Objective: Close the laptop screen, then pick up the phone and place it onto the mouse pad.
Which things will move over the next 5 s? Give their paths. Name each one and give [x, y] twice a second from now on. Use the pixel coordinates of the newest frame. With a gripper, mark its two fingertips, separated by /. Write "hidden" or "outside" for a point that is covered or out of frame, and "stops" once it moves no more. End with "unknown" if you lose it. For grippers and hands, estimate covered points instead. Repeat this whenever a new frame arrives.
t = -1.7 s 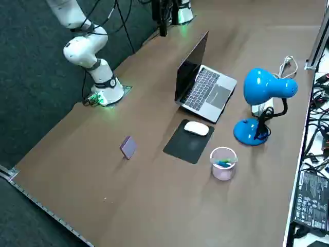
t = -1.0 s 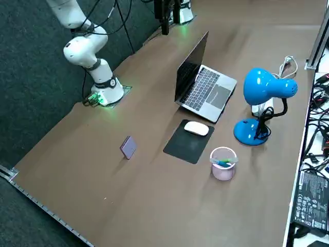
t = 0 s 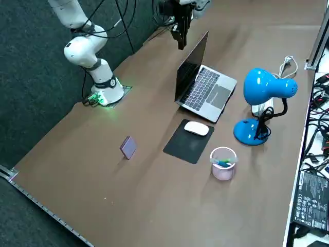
silver laptop: [203, 82] [203, 82] [203, 83] [205, 85] [207, 88] [207, 90] [207, 92] stops
black two-finger gripper: [181, 49]/[184, 45] [182, 55]/[184, 52] [184, 62]/[186, 59] [190, 71]/[192, 68] [196, 79]/[197, 76] [199, 85]/[200, 82] [200, 88]/[202, 85] [193, 94]/[195, 90] [178, 102]/[180, 97] [163, 109]/[165, 104] [152, 118]/[151, 112]

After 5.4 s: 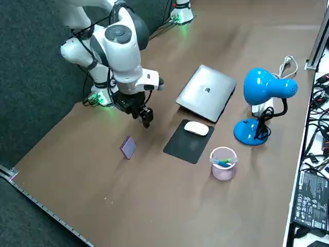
purple folding phone: [129, 148] [129, 148] [129, 148] [129, 148] [137, 145] [149, 141] [162, 138] [176, 138] [186, 138] [192, 137] [194, 140]
black two-finger gripper: [147, 127]/[140, 119] [141, 133]/[131, 126] [135, 139]/[122, 133] [134, 144]/[124, 140] [141, 144]/[133, 141] [152, 140]/[146, 138] [164, 137]/[159, 135] [178, 137]/[173, 135] [188, 137]/[183, 136] [194, 136]/[189, 135] [196, 140]/[191, 138]

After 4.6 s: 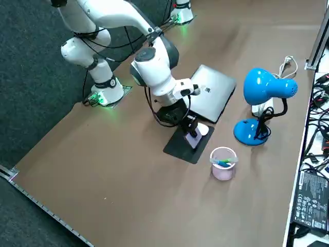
purple folding phone: [193, 137] [194, 141] [195, 144] [193, 145] [190, 145] stops
black two-finger gripper: [195, 136]/[190, 135] [196, 141]/[192, 139] [197, 143]/[192, 141] [196, 138]/[189, 134] [195, 132]/[186, 128] [194, 121]/[185, 116] [195, 98]/[191, 92] [191, 78]/[191, 70] [184, 60]/[187, 51] [176, 42]/[183, 31] [172, 33]/[181, 21]

